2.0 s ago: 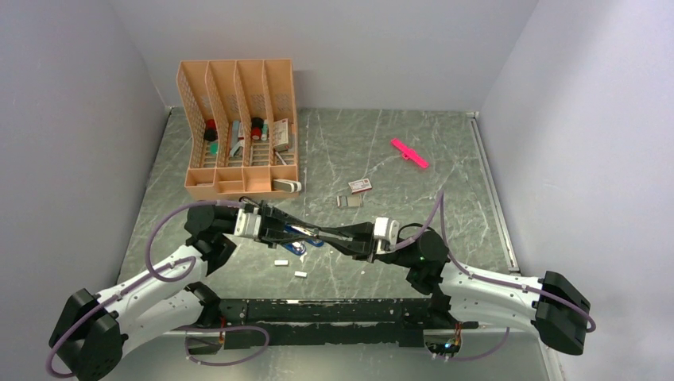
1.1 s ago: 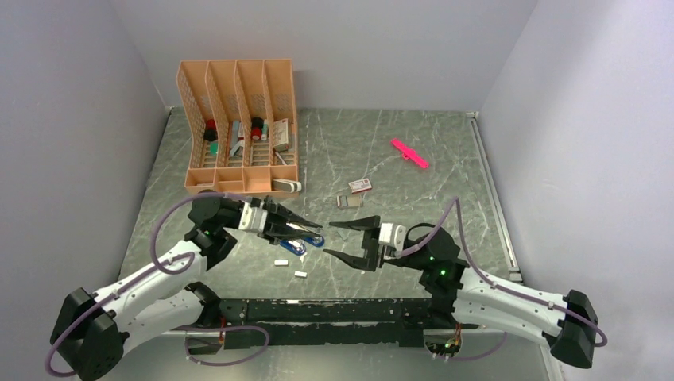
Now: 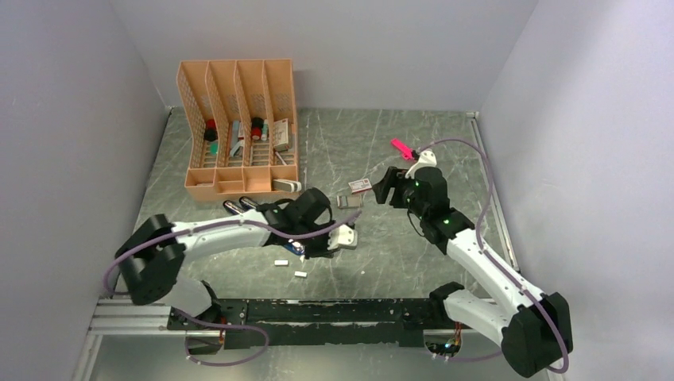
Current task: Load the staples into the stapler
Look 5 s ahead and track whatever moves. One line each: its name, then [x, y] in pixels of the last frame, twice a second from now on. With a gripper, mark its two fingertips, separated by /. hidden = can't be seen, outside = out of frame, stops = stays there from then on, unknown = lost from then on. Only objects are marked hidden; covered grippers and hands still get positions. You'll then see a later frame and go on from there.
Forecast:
robot's left gripper: [333, 253]/[333, 256] [325, 263]/[325, 266] [327, 258]/[326, 266] [330, 216]/[335, 236] [289, 172]/[313, 185] [279, 156]/[306, 164] [256, 148]/[285, 154] [258, 152]/[286, 160] stops
robot's right gripper: [375, 186]/[395, 187] [379, 183]/[403, 186] [386, 177]/[411, 185] [385, 184]/[412, 189] [385, 184]/[413, 187] [362, 190]/[386, 178] [319, 248]/[326, 224] [330, 241]/[341, 223] [335, 231]/[348, 222] [338, 234]/[347, 228] [340, 231]/[343, 230]

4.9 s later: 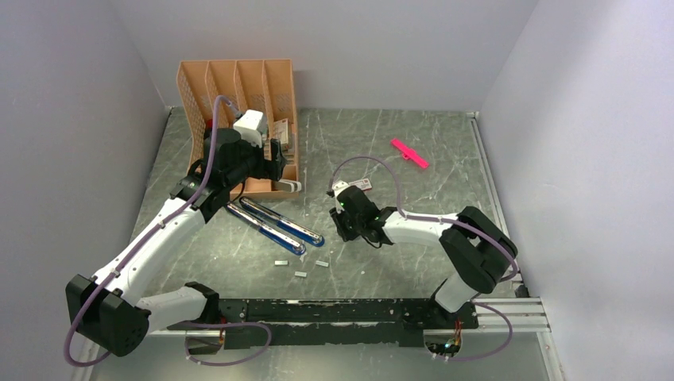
robot's left gripper: [257, 153]/[284, 160] [253, 152]/[280, 158] [225, 149]/[253, 150] [210, 156]/[238, 154] stops
robot's right gripper: [339, 232]/[344, 229] [336, 220]/[338, 219] [266, 242]/[267, 240] [254, 251]/[255, 248] [253, 249]/[255, 244] [255, 254]/[259, 243] [262, 252]/[266, 241] [262, 255]/[265, 244] [259, 255]/[262, 247] stops

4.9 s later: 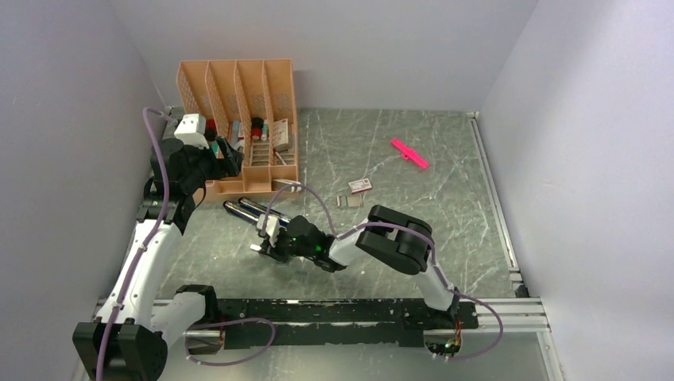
robot's left gripper: [215, 155]/[242, 154] [217, 156]/[243, 154] [227, 163]/[249, 157] [231, 201]/[250, 191] [233, 209]/[250, 198] [233, 216]/[252, 200] [231, 215]/[248, 200] [230, 216]/[245, 202] stops
robot's right gripper: [259, 252]/[260, 249] [255, 243]/[256, 240] [292, 218]/[293, 216] [289, 224]/[290, 221] [279, 226]/[281, 224] stops

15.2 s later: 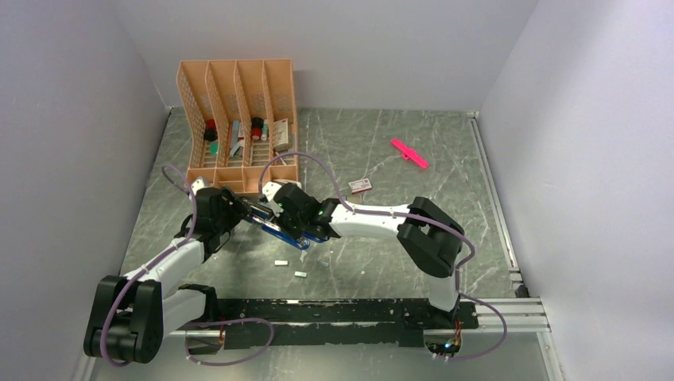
robot's right gripper: [284, 231]/[286, 229] [285, 232]/[286, 230] [285, 232]/[287, 230] [287, 231]/[289, 228] [286, 231]/[288, 229] [285, 231]/[287, 229] [285, 231]/[287, 228] [286, 232]/[289, 228] [288, 231]/[292, 225] [280, 216]/[284, 210] [278, 213]/[282, 209]

